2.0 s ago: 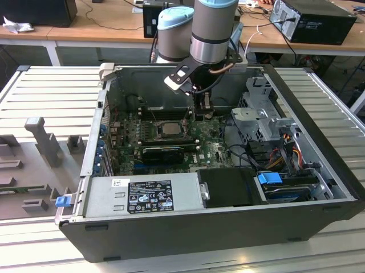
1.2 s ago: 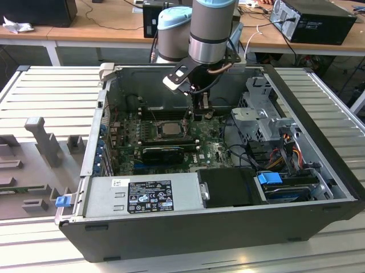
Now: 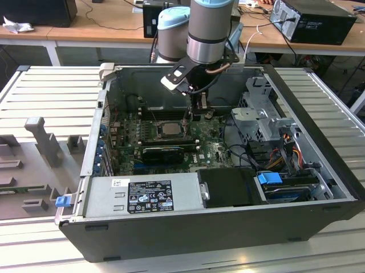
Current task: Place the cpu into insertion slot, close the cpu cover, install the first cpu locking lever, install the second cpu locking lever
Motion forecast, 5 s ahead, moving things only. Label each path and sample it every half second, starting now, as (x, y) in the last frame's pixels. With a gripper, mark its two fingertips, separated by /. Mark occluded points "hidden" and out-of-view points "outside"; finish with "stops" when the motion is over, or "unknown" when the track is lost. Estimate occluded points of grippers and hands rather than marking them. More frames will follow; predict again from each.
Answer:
metal cpu cover: (185, 121) (185, 121) (185, 121) (185, 121) (184, 121) (184, 121) (178, 125) (172, 129) stops
gripper: (195, 121)/(195, 121) (195, 121)/(195, 121) (194, 121)/(194, 121) (194, 121)/(194, 121) (193, 121)/(193, 121) (192, 121)/(192, 121) (190, 121)/(190, 121) stops

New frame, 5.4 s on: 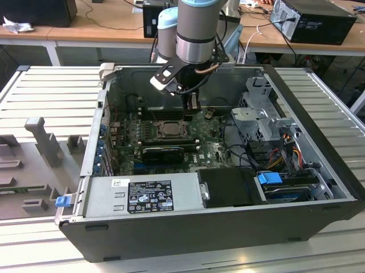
cpu locking lever: (183, 123) (182, 123) (182, 123) (176, 128) (171, 133) stops
gripper: (187, 121)/(187, 121) (186, 121)/(186, 121) (185, 121)/(185, 121) (182, 122)/(182, 121) (176, 123)/(176, 123) (174, 123)/(174, 123) (174, 123)/(174, 123) (174, 123)/(174, 123) (174, 122)/(174, 122) (174, 121)/(174, 121) (174, 117)/(174, 117)

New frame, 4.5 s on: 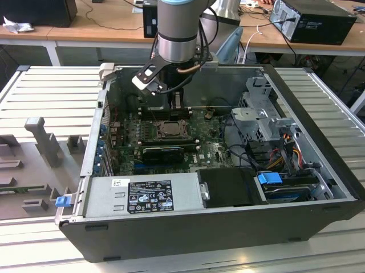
gripper: (174, 121)/(174, 121) (174, 117)/(174, 117) (174, 111)/(174, 110) stops

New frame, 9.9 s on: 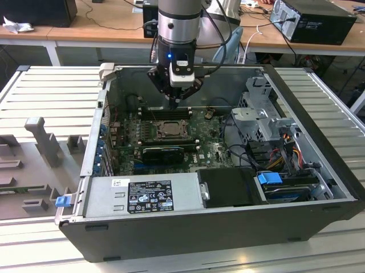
gripper: (173, 109)/(173, 109) (173, 110)/(173, 109) (173, 110)/(173, 109) (173, 110)/(173, 110) (173, 110)/(173, 110) (173, 110)/(173, 110) (172, 111)/(172, 111) (162, 112)/(162, 112) (149, 114)/(149, 114) (142, 113)/(142, 113) (142, 109)/(142, 109)

